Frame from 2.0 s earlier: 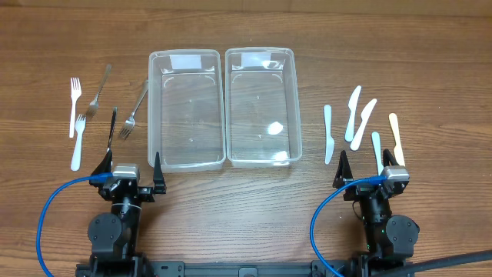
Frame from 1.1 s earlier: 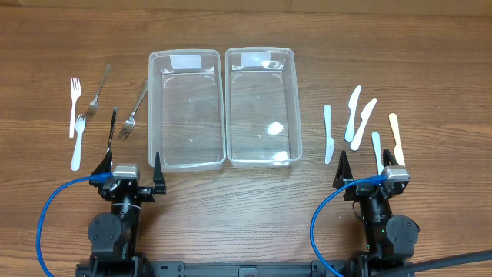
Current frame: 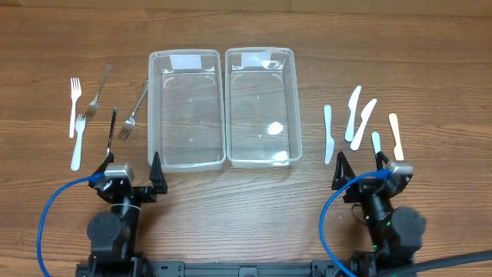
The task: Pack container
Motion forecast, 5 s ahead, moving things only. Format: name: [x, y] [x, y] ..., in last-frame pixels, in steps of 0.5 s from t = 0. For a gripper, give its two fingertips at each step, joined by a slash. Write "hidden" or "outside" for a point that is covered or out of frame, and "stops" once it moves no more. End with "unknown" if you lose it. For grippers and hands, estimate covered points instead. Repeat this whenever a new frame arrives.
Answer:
light blue plastic knife: [328, 134] [328, 134] [328, 134] [328, 134] [328, 134] [328, 134] [333, 135] [332, 135] [302, 76] [255, 127] [253, 129]
robot's left gripper: [113, 154]/[155, 153] [99, 131]/[145, 126] [104, 129]/[148, 123] stops
robot's right gripper: [340, 154]/[376, 154] [346, 94]/[383, 105] [323, 111]/[357, 116] [315, 124]/[348, 129] [310, 128]/[343, 132] [312, 132]/[343, 135] [328, 134]/[333, 135] [329, 135]/[331, 135] [297, 77]/[300, 77] [247, 113]/[268, 107] [344, 37]/[387, 48]

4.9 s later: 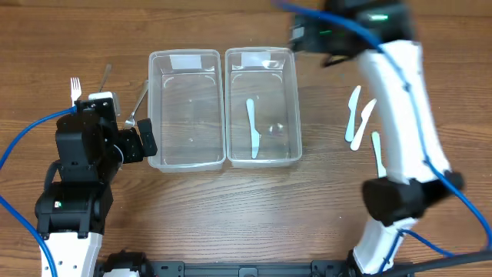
pale blue-white plastic knife: [353, 113] [353, 113] [353, 113] [353, 114] [351, 114] [348, 114] [344, 113] [335, 113] [326, 112] [322, 112] [321, 112]
white plastic knife: [364, 124] [364, 124] [364, 124] [371, 129] [374, 132] stops
robot's right gripper: [298, 39]/[341, 43] [342, 90]/[377, 100] [332, 116]/[364, 126] [329, 115]/[361, 125] [334, 126]/[355, 132] [341, 130]/[347, 132] [342, 130]/[346, 131] [328, 129]/[331, 129] [323, 128]/[325, 129] [323, 128]/[324, 128] [320, 120]/[330, 122]

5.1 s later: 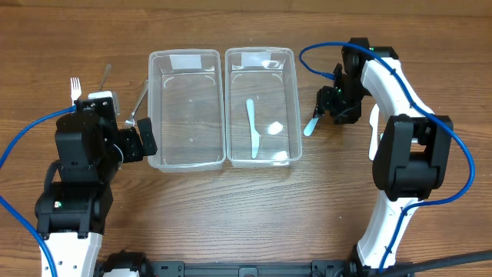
pale blue-white plastic knife: [321, 112] [321, 112] [320, 112] [320, 112] [321, 113] [320, 103] [307, 76] [261, 107] [258, 122] stops
robot's right gripper: [314, 118]/[334, 123] [309, 108]/[334, 118] [310, 123]/[332, 132] [309, 130]/[321, 135] [312, 131]/[317, 133] [315, 127]/[320, 128] [292, 97]/[298, 96] [260, 125]/[274, 122] [325, 48]/[367, 57] [366, 119]/[399, 134] [353, 136]/[384, 149]

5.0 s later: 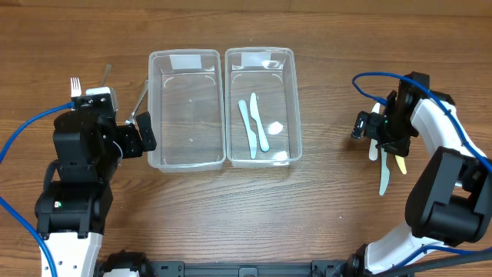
white plastic knife: [374, 132] [372, 131] [370, 130] [369, 130] [369, 129] [369, 129] [369, 129] [328, 117] [252, 99] [251, 103] [251, 108]
robot's right gripper: [353, 136]/[384, 149] [348, 136]/[380, 148] [343, 140]/[374, 151] [352, 146]/[370, 152] [355, 147]/[371, 154] [361, 150]/[369, 153] [362, 150]/[368, 152] [345, 97]/[352, 99] [259, 125]/[268, 123] [327, 76]/[369, 81] [390, 131]/[426, 146]

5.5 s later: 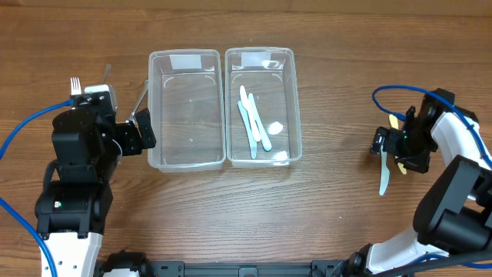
pale teal plastic knife: [384, 164] [384, 164] [384, 164] [384, 164] [380, 163] [350, 138] [319, 112] [289, 87] [267, 123] [271, 129] [271, 129]
robot's right gripper: [370, 152]/[402, 166] [368, 155]/[399, 167] [369, 157]/[398, 167] [366, 158]/[384, 162] [370, 159]/[380, 161] [373, 159]/[376, 160] [375, 141]/[378, 142] [284, 87]/[287, 86] [251, 118]/[271, 113] [373, 39]/[417, 48] [413, 97]/[449, 109]

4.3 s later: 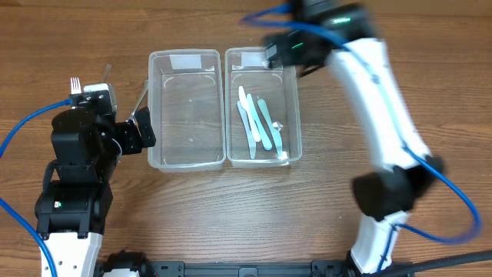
yellow plastic knife: hidden [399, 142] [399, 142] [399, 142] [399, 142] [398, 142] [396, 141] [391, 137] [336, 104] [271, 107] [254, 125]
robot's left gripper: [100, 116]/[145, 110] [100, 115]/[145, 109] [100, 115]/[145, 109] [100, 116]/[145, 110] [101, 116]/[146, 110] [101, 117]/[146, 111] [101, 117]/[146, 111] [100, 116]/[145, 110] [100, 116]/[145, 110] [102, 124]/[147, 118] [103, 129]/[148, 124]
robot's right gripper: [268, 59]/[307, 56] [427, 60]/[469, 73] [393, 126]/[426, 134] [385, 135]/[418, 139] [384, 138]/[416, 140] [391, 140]/[405, 141] [394, 140]/[398, 140] [393, 137]/[395, 137] [353, 73]/[356, 72] [270, 103]/[272, 103] [247, 93]/[272, 88]

